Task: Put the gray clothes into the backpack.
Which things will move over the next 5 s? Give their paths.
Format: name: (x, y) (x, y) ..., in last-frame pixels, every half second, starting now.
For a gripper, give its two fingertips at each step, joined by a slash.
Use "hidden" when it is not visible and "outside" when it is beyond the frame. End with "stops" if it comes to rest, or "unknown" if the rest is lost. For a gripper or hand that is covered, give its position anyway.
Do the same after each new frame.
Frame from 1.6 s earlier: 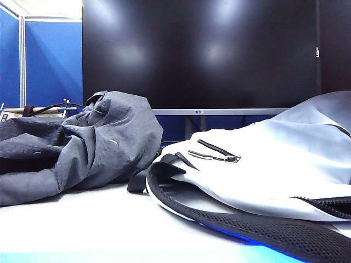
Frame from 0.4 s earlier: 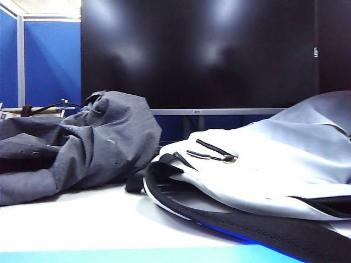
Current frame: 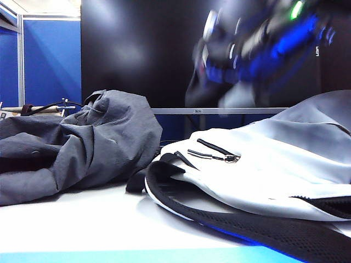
gray clothes: (82, 146) (82, 146) (82, 146) (83, 146) (90, 151) (99, 140) (127, 91) (182, 102) (211, 122) (246, 124) (252, 134)
white and gray backpack: (269, 164) (269, 150) (269, 136) (270, 131) (270, 131) (271, 130) (271, 126) (271, 123) stops
left gripper: outside outside (59, 118)/(44, 121) (106, 121)/(90, 120) (147, 143)/(140, 134) (152, 114)/(149, 110) (159, 42)/(157, 38) (215, 59)/(213, 55) (248, 96)/(247, 92) (286, 104)/(284, 98) (292, 129)/(291, 115)
right gripper: (187, 108)/(222, 115) (213, 73)/(234, 77) (239, 38)/(246, 40) (250, 32)/(255, 34) (251, 34)/(256, 36) (253, 30)/(258, 31) (254, 21)/(259, 22) (251, 15)/(255, 16) (243, 8)/(247, 9) (241, 9)/(245, 10) (239, 13)/(243, 14)

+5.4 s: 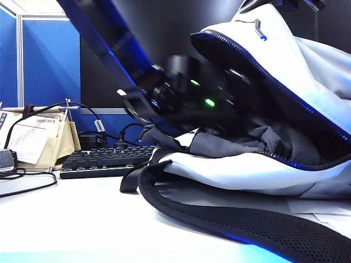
gray clothes: (252, 134) (252, 133) (252, 136) (250, 145) (248, 149) stops
white and gray backpack: (269, 123) (270, 121) (269, 127) (268, 147) (268, 154) stops
left gripper: (273, 130)/(278, 100) (218, 99)/(221, 65) (176, 53)/(175, 15) outside outside outside outside outside outside outside outside
right gripper: (239, 13)/(243, 14) (245, 10)/(249, 11) (241, 20)/(245, 21) (218, 85)/(254, 89) outside outside outside outside outside outside outside

